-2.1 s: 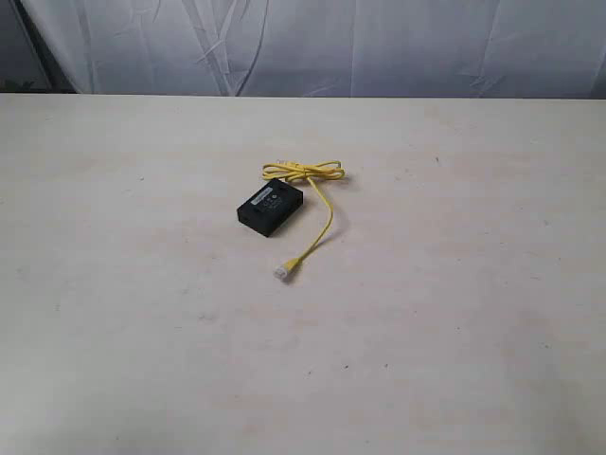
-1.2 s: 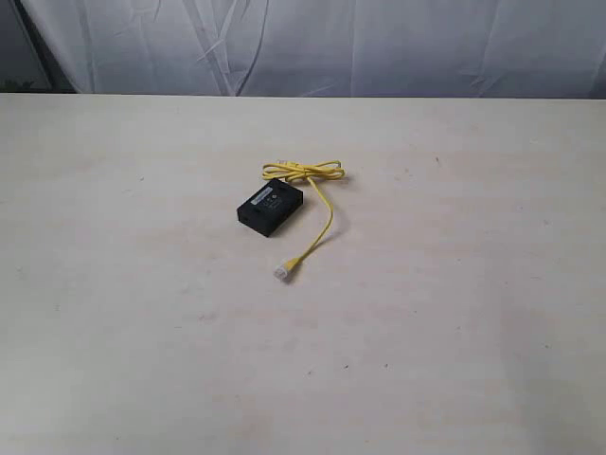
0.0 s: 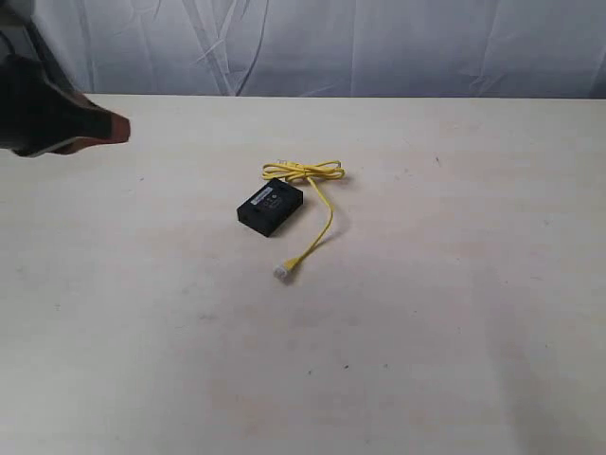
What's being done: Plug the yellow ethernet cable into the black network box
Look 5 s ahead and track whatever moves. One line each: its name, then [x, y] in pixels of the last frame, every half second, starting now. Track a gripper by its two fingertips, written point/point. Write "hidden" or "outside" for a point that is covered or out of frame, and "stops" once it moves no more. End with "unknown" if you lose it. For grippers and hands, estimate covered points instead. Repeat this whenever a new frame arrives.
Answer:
yellow ethernet cable: [309, 190] [309, 190] [309, 190] [309, 190] [309, 190] [309, 190] [309, 190] [309, 190] [309, 190] [315, 193] [347, 202]
robot's left gripper: [131, 130]/[132, 130] [221, 133]/[221, 133] [240, 149]/[240, 149] [239, 165]/[239, 165] [244, 180]/[244, 180] [250, 185]/[250, 185] stops
robot's right gripper: outside outside [542, 168]/[542, 168] [393, 152]/[393, 152] [331, 182]/[331, 182] [297, 225]/[297, 225] [314, 249]/[296, 221] [306, 259]/[286, 232] [304, 267]/[285, 239] [296, 273]/[286, 260] [302, 253]/[301, 246]

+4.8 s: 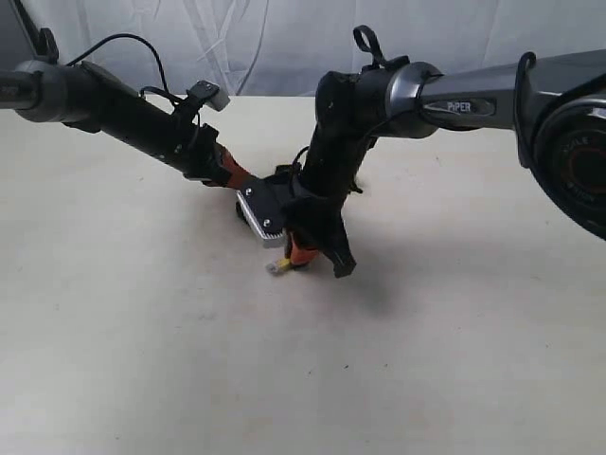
yellow ethernet cable: [325, 197] [380, 210] [435, 223] [431, 227] [425, 231] [420, 234] [419, 234] [419, 235] [418, 234] [426, 229] [423, 229]
black network box: [270, 207] [270, 207] [270, 207] [270, 207] [270, 207] [273, 210] [276, 212] stops
robot's left gripper: [253, 187]/[254, 187] [254, 187]/[254, 187] [251, 181]/[251, 181] [253, 173]/[253, 173] [257, 187]/[257, 187] [270, 195]/[270, 195] stops
robot's right gripper: [295, 268]/[291, 261] [329, 236]/[328, 229] [345, 240]/[349, 235] [335, 233]/[340, 229] [324, 235]/[330, 231] [316, 244]/[322, 240] [312, 237]/[318, 233] [309, 241]/[315, 238] [308, 237]/[314, 233] [318, 232]/[323, 227] [313, 239]/[318, 234]

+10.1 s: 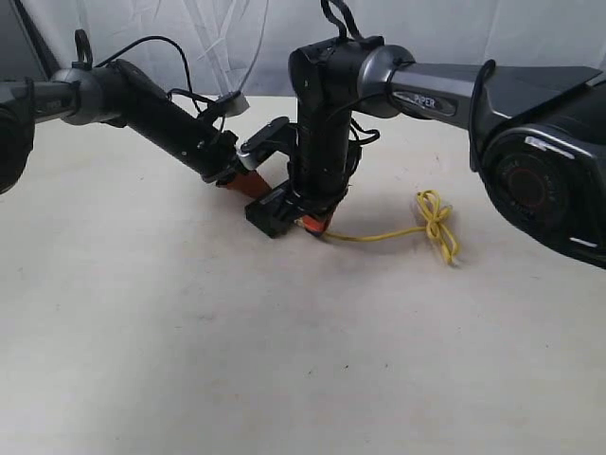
yellow ethernet cable: [420, 228] [417, 227] [423, 224] [427, 221] [428, 220] [426, 221] [427, 220] [429, 215] [429, 211] [420, 215] [422, 216]
robot's left gripper: [269, 198]/[270, 198] [265, 190]/[265, 190] [264, 186]/[264, 186] [253, 182]/[254, 182] [258, 185]/[258, 185] [260, 182]/[261, 182] [268, 185]/[268, 185] [279, 181]/[279, 181] [256, 181]/[256, 181] [261, 182]/[261, 182] [273, 193]/[273, 193]
robot's right gripper: [312, 234]/[316, 229] [310, 232]/[315, 227] [315, 231]/[319, 226] [325, 212]/[330, 208] [327, 222]/[332, 218] [322, 228]/[327, 224] [320, 224]/[325, 220] [333, 210]/[337, 205] [320, 216]/[324, 212] [319, 232]/[323, 227] [319, 232]/[323, 228]

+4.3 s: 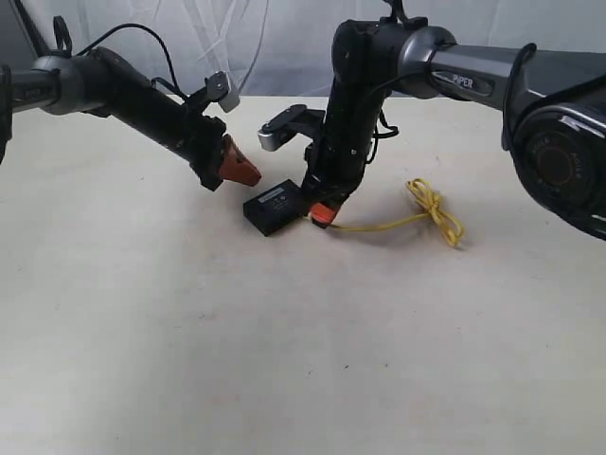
yellow ethernet cable: [419, 215] [422, 216] [424, 216] [426, 216] [430, 213] [429, 213] [425, 210] [426, 211] [426, 212] [426, 210] [424, 202]
robot's left gripper: [257, 180]/[257, 180] [271, 190]/[271, 190] [273, 192]/[273, 193] [274, 195]/[274, 195] [275, 195]/[275, 195] [277, 188]/[277, 189] [271, 193]/[271, 193] [275, 193]/[275, 193] [277, 191]/[277, 192] [277, 191]/[277, 191] [281, 184]/[281, 185]
robot's right gripper: [317, 225]/[321, 221] [321, 230]/[326, 226] [312, 231]/[318, 227] [324, 225]/[329, 220] [326, 224]/[330, 219] [324, 225]/[329, 221] [320, 217]/[324, 212] [320, 217]/[325, 212] [321, 219]/[326, 214] [321, 217]/[326, 212] [321, 213]/[325, 209]

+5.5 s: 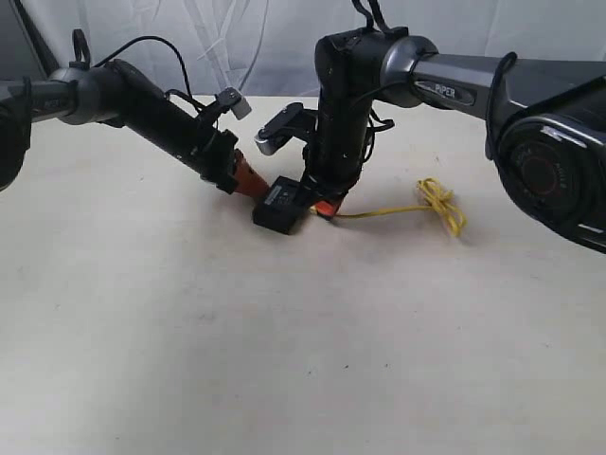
yellow ethernet cable: [424, 208] [420, 206] [416, 204] [419, 212] [422, 223] [423, 224] [423, 225] [424, 226] [427, 228] stops
robot's right gripper: [320, 217]/[324, 213] [316, 219]/[320, 215] [323, 227]/[327, 222] [324, 256]/[344, 234] [328, 248]/[340, 223] [315, 253]/[324, 225] [315, 261]/[324, 232] [327, 255]/[329, 246] [327, 236]/[328, 230] [321, 235]/[327, 228] [320, 241]/[326, 235]

